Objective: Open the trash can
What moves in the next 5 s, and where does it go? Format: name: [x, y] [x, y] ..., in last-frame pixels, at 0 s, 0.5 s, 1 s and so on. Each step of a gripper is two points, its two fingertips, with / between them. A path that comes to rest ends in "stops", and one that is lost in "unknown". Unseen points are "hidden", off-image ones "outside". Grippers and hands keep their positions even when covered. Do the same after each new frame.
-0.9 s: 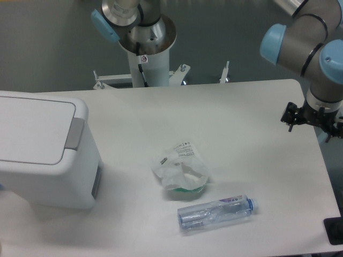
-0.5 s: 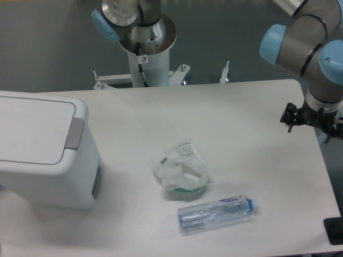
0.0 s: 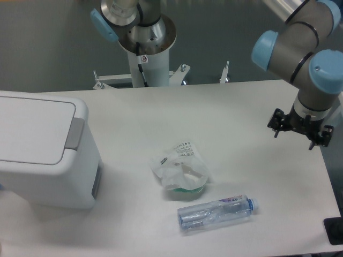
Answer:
gripper: [307, 147]/[275, 136] [287, 144]/[257, 132] [252, 152]/[220, 141] [193, 168]/[158, 159] [151, 163]/[114, 151] [126, 157]/[88, 145] [119, 150]/[81, 138] stops

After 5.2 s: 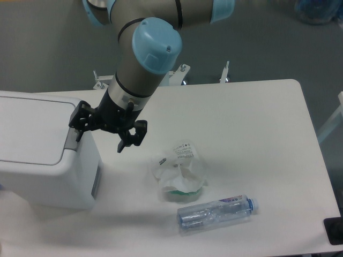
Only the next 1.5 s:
gripper: [118, 148]/[80, 138] [119, 150]/[81, 140] [127, 148]/[86, 137] [224, 159]/[182, 155]

